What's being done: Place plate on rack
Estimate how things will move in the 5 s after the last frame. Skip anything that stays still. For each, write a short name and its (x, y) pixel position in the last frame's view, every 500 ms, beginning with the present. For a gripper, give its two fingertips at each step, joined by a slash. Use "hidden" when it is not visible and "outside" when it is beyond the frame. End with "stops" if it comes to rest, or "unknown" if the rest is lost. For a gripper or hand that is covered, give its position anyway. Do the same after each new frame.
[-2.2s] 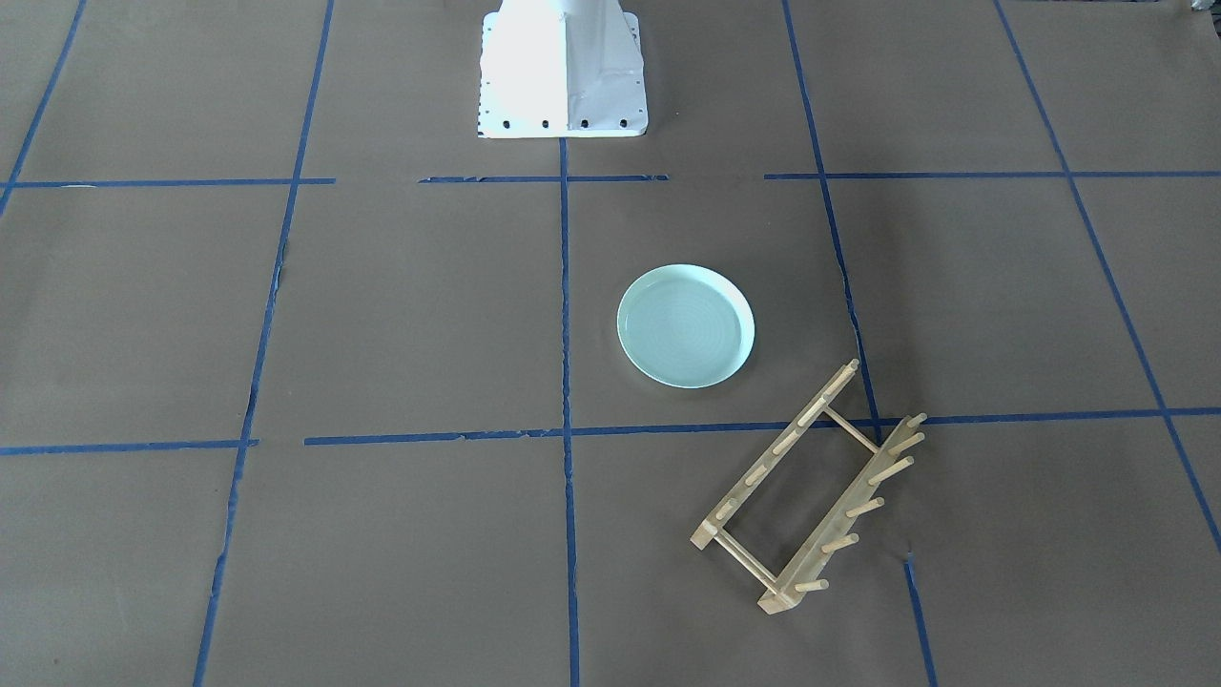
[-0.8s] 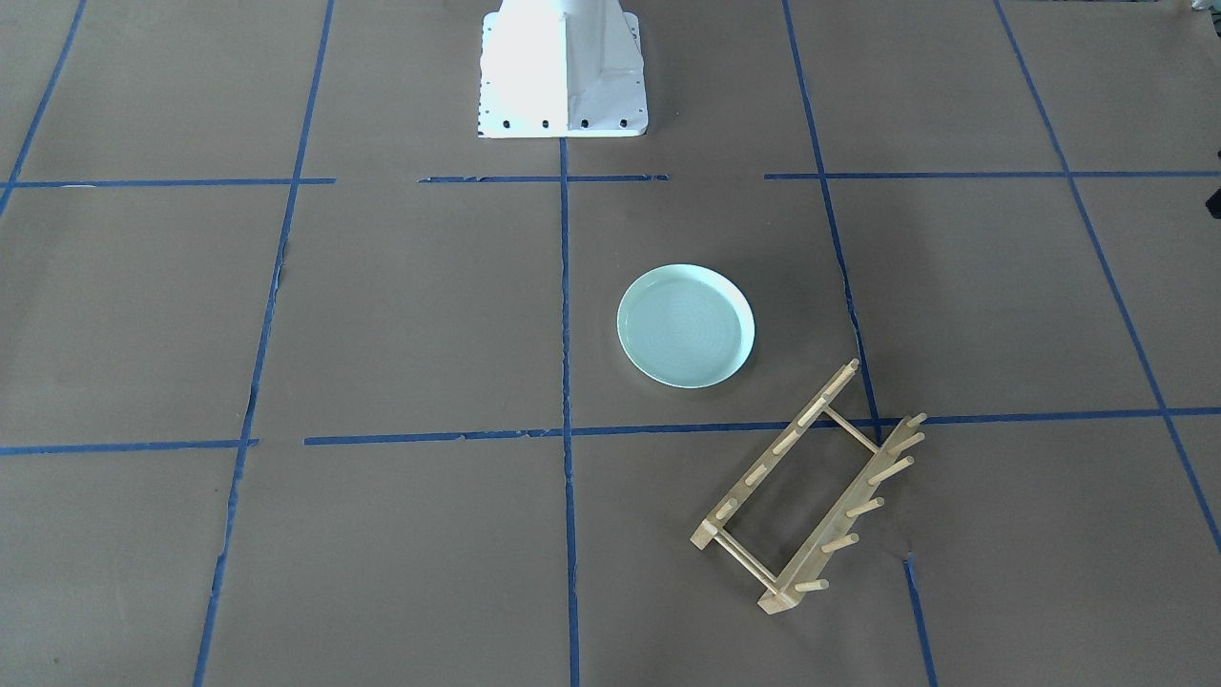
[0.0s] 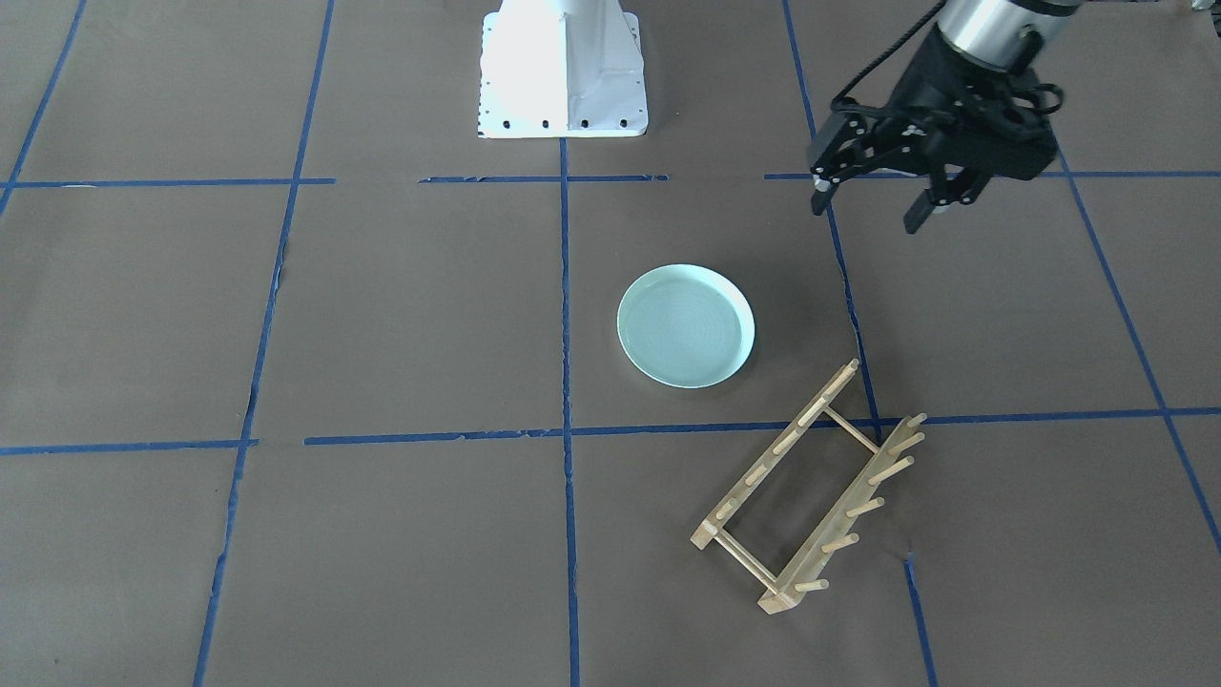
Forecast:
light blue plate: (685, 326) (685, 326) (685, 326) (685, 326) (685, 326) (685, 326) (691, 321) (697, 317) (716, 319) (773, 347) (831, 374)
robot's left gripper: (906, 229)/(821, 212) (750, 254)/(669, 247) (680, 302)/(609, 299) (662, 326)/(596, 324) (653, 328)/(590, 326) (645, 327)/(591, 325) (627, 328)/(603, 326) (614, 320)/(612, 320) (651, 294)/(648, 294) (740, 254)/(738, 254) (801, 299)/(799, 298)

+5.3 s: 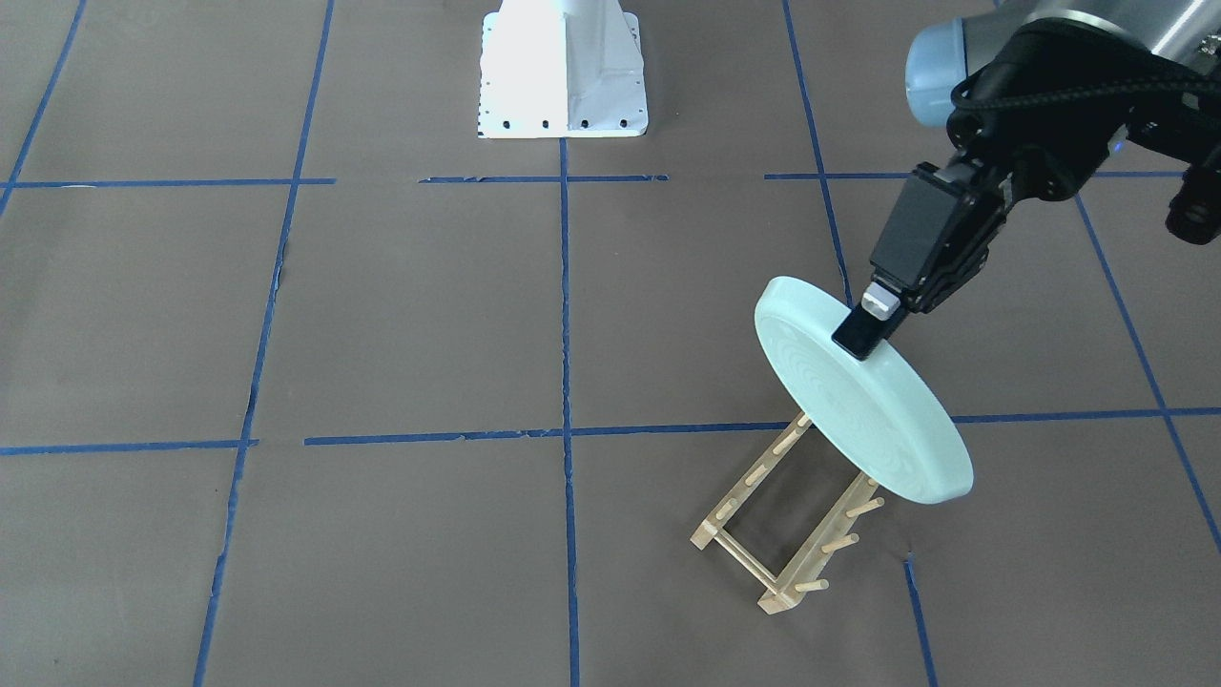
light blue plate: (862, 389) (857, 430) (852, 470) (843, 492) (831, 496) (818, 500) (817, 507) (812, 514) (799, 523) stops
robot's left gripper: (849, 351)/(847, 350) (864, 427)/(864, 426) (871, 459)/(872, 458) (873, 474)/(874, 474) (852, 478)/(853, 478) (843, 485)/(843, 485) (837, 493)/(837, 493) (837, 501)/(839, 502) (833, 492)/(840, 494) (845, 469)/(824, 458) (974, 424)/(927, 399)

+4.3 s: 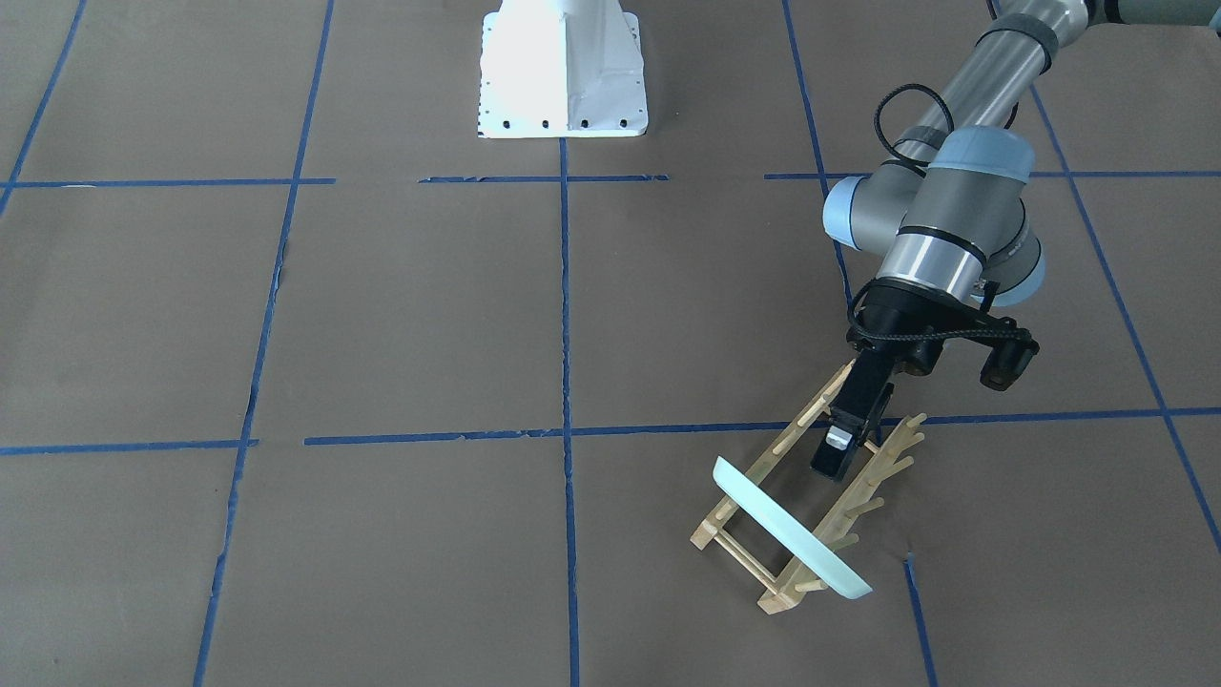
robot's left gripper: (833, 480)/(826, 475) (912, 446)/(875, 428) (1092, 398)/(1028, 363) outside/(1170, 361) outside outside/(1218, 327) outside outside outside stops

